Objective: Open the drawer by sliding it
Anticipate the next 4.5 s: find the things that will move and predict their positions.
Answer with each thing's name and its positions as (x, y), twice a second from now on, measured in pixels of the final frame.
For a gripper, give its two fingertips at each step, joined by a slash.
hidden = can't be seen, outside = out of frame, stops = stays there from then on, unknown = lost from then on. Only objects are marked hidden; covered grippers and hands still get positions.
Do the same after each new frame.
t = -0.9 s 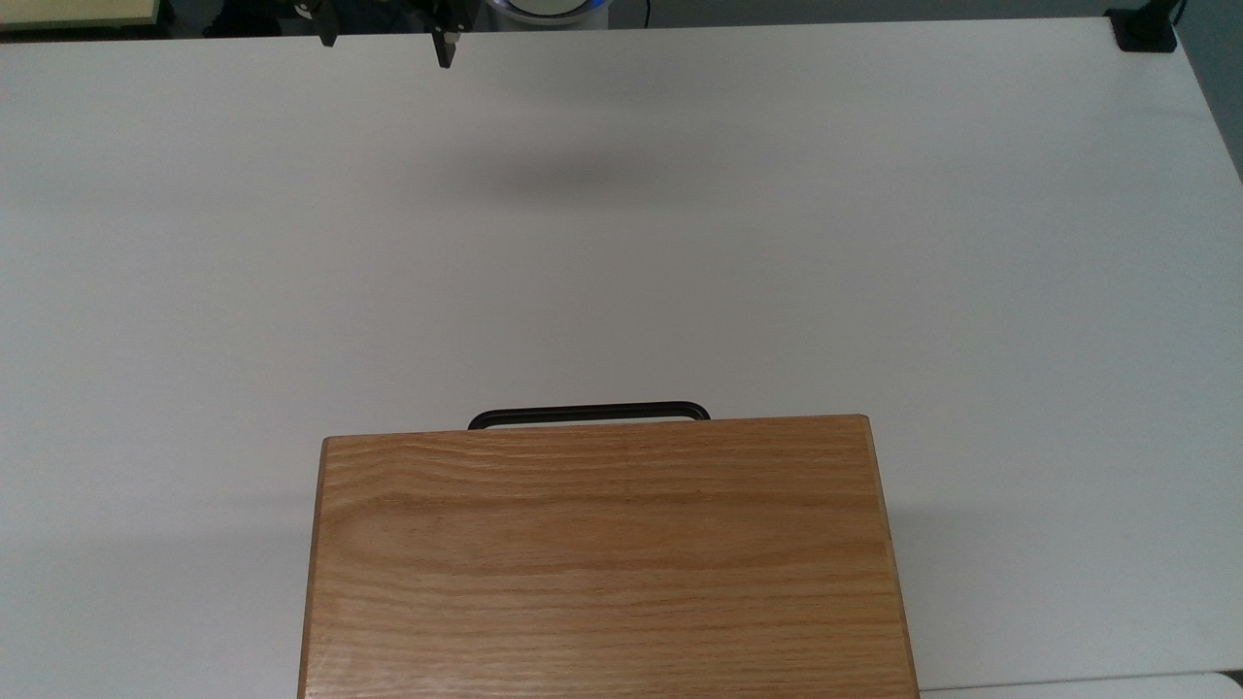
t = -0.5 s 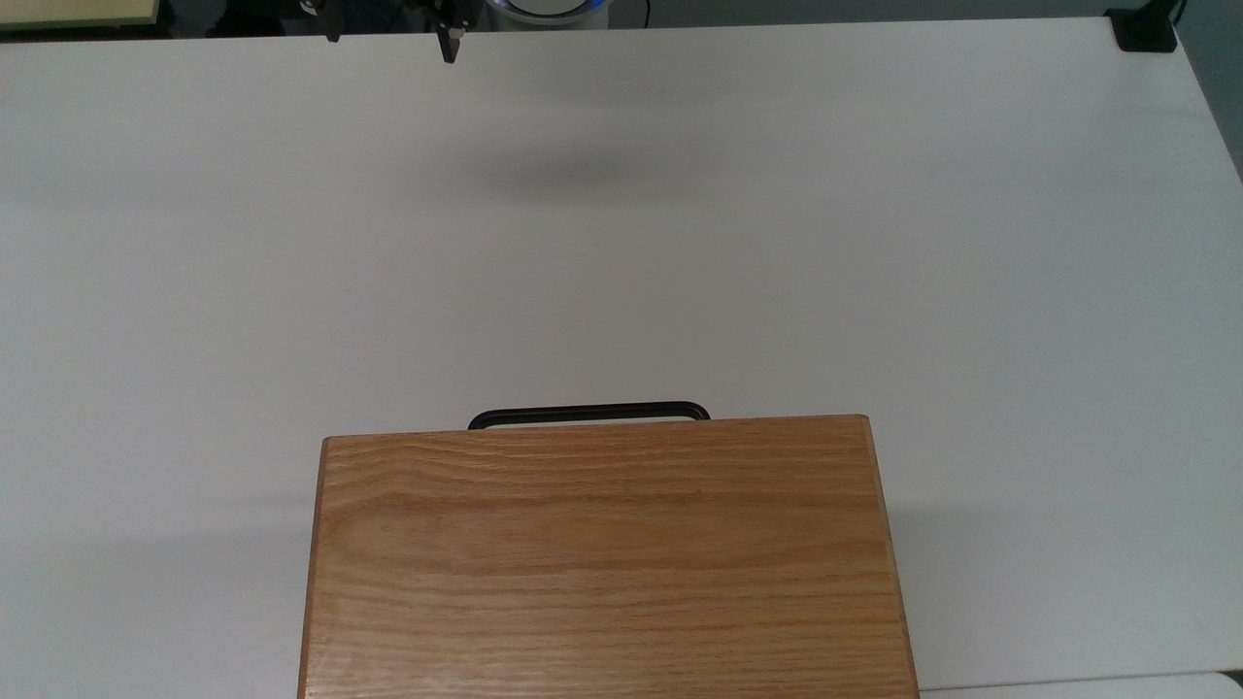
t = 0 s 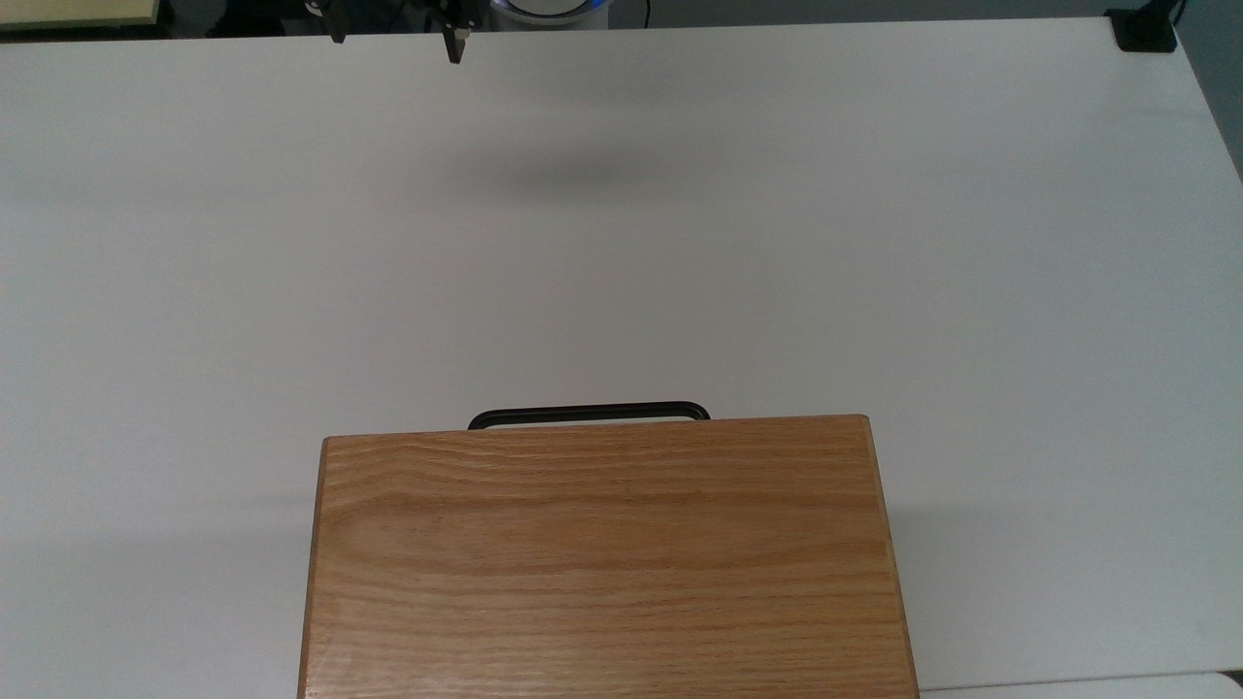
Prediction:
wooden drawer with black handle: (608, 614) (608, 614) (608, 614) (608, 614) (608, 614) (608, 614) (607, 597) (599, 482) (588, 329) (590, 291)
gripper: (350, 48)/(455, 65) (358, 55)/(463, 71) (412, 146)/(510, 173) (479, 238)/(512, 289) (555, 362)/(564, 409) (570, 429)/(576, 448) (571, 434)/(574, 444) (562, 314)/(566, 323) (554, 177)/(560, 185) (552, 115)/(582, 137)

